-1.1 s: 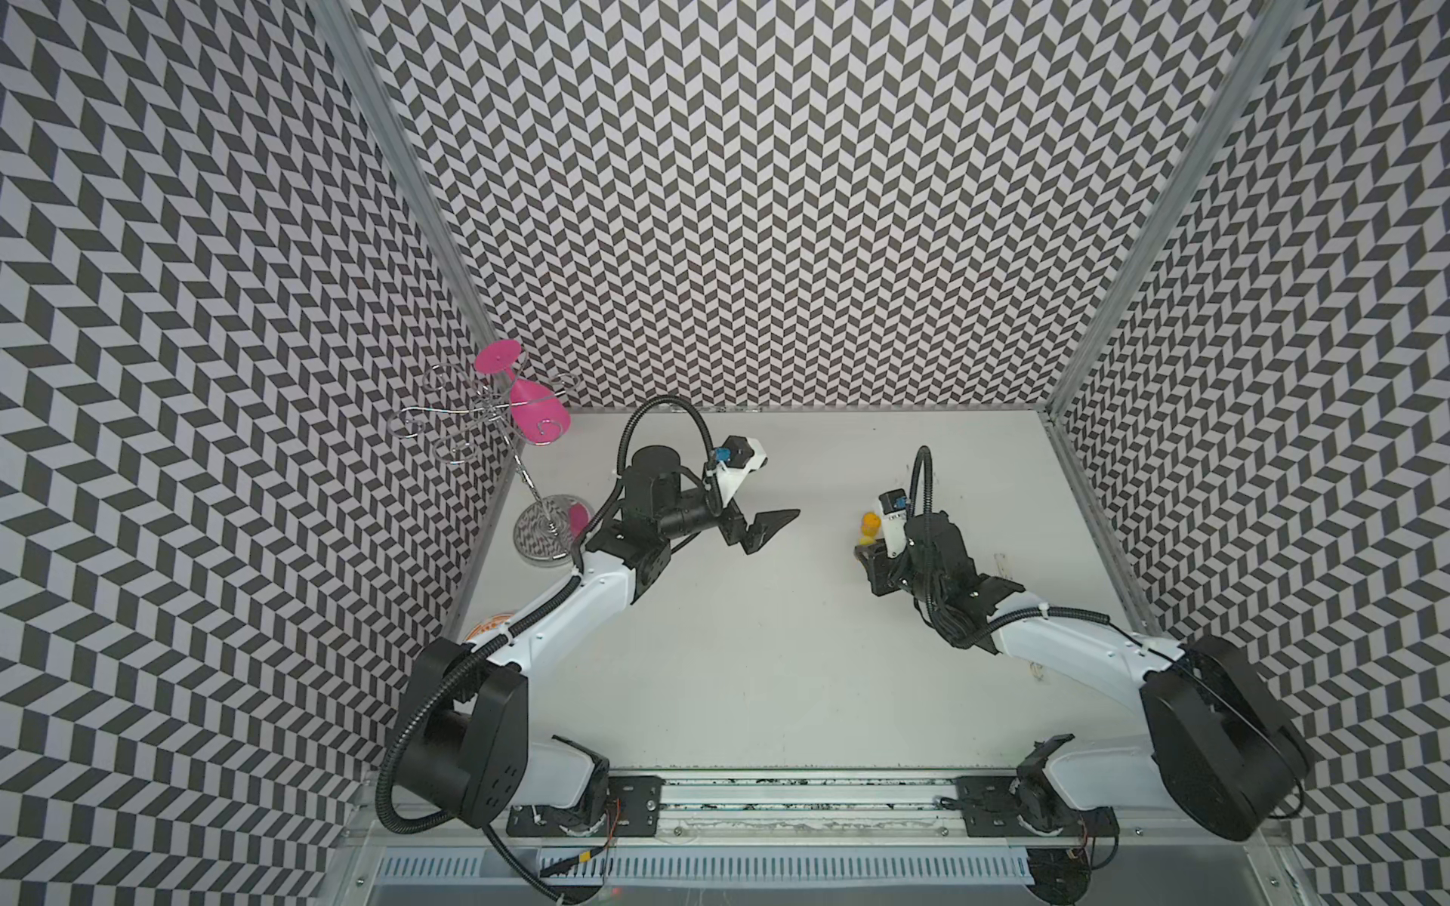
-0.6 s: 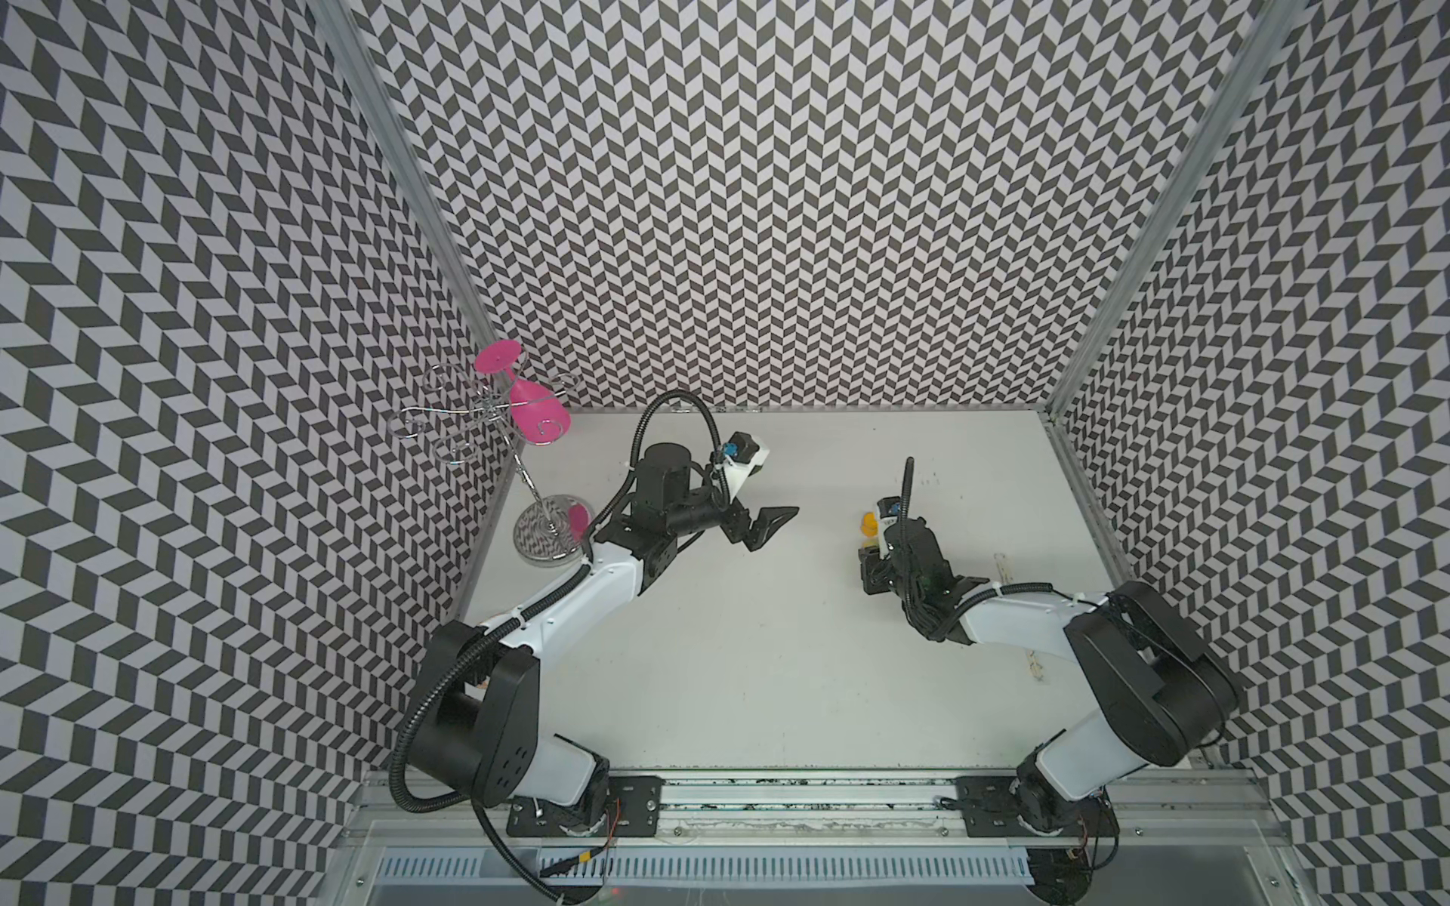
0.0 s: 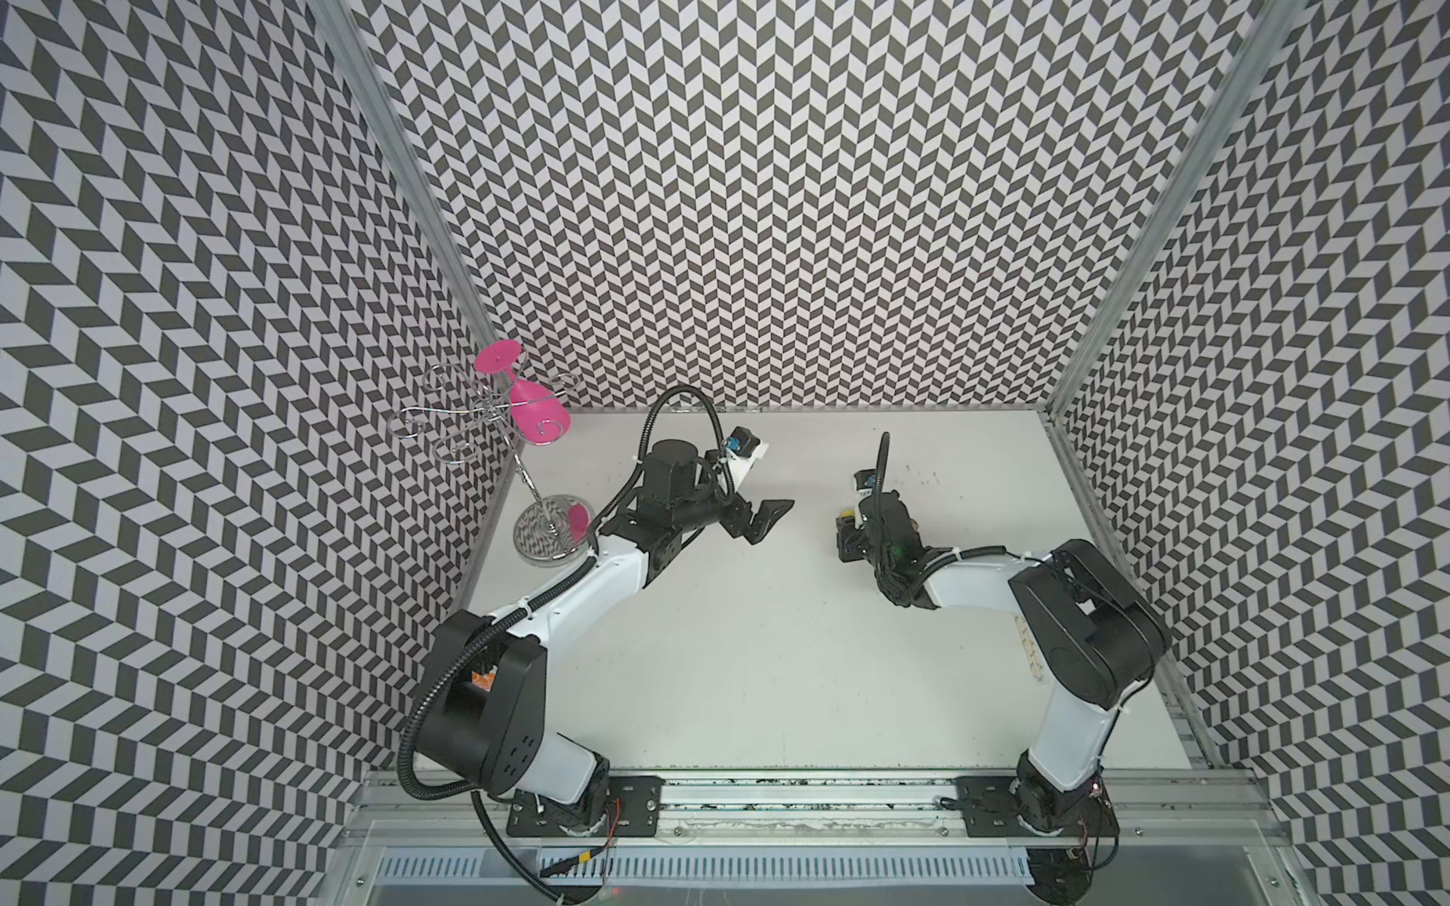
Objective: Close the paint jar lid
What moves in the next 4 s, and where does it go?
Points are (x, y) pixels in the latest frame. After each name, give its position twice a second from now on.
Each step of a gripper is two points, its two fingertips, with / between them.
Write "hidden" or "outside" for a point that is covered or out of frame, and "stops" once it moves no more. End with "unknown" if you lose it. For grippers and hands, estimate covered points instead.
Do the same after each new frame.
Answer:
left gripper: (795, 501)/(754, 539) (794, 501)/(754, 539) (793, 501)/(754, 539) (793, 502)/(754, 539) (793, 503)/(754, 539) (731, 497)/(747, 519) (675, 496)/(730, 504) (615, 512)/(661, 513) (592, 523)/(637, 523)
right gripper: (838, 525)/(859, 521) (829, 527)/(849, 523) (824, 526)/(849, 522) (821, 522)/(851, 519) (822, 505)/(854, 503) (904, 504)/(960, 504) (959, 504)/(1032, 506) (1008, 496)/(1071, 508) (1003, 517)/(1058, 529)

